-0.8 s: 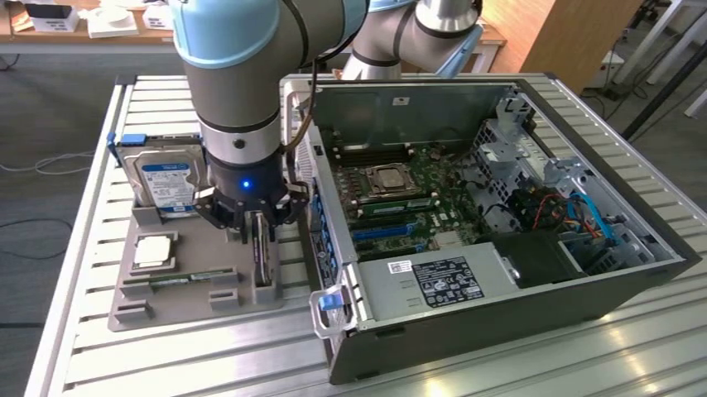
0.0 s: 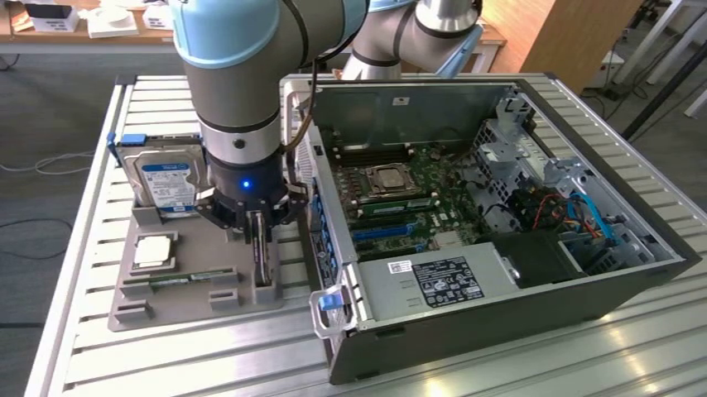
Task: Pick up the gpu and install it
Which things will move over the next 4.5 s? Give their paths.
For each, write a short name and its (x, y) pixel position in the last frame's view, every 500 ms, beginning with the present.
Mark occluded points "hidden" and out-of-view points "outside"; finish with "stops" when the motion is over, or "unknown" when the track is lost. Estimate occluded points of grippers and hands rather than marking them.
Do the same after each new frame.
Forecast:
graphics card: (261, 243) (260, 243) (260, 243) (260, 243) (260, 243) (259, 241) (259, 237) (258, 234) (258, 231) (257, 228)

